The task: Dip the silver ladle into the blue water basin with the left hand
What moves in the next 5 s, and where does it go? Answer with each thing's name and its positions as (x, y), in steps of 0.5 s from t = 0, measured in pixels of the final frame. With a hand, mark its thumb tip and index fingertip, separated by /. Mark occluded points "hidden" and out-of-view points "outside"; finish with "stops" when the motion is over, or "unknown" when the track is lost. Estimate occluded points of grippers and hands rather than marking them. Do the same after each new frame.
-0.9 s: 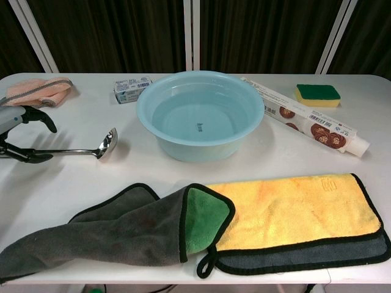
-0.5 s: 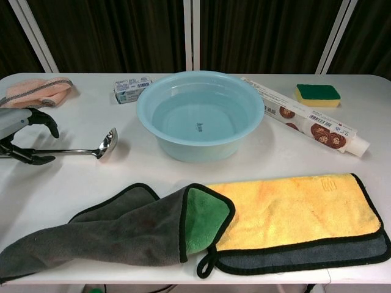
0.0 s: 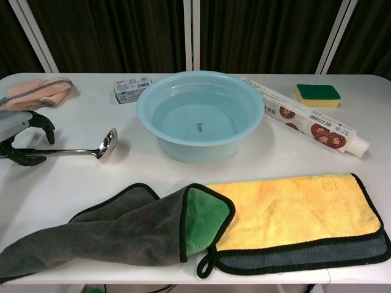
silver ladle: (66, 150) (66, 150) (71, 145) (76, 129) (82, 64) (143, 65) (172, 88) (179, 102) (182, 104) (185, 91) (188, 85)
left robot hand: (46, 158)/(53, 143) (43, 158)/(46, 150) (43, 146)/(45, 140) (43, 129)/(44, 122) (40, 63)/(40, 56) (102, 54)/(103, 46) (137, 71)/(140, 63) (146, 83)/(149, 75) (148, 84)/(150, 77) (147, 72)/(148, 65) (148, 65)/(150, 57)

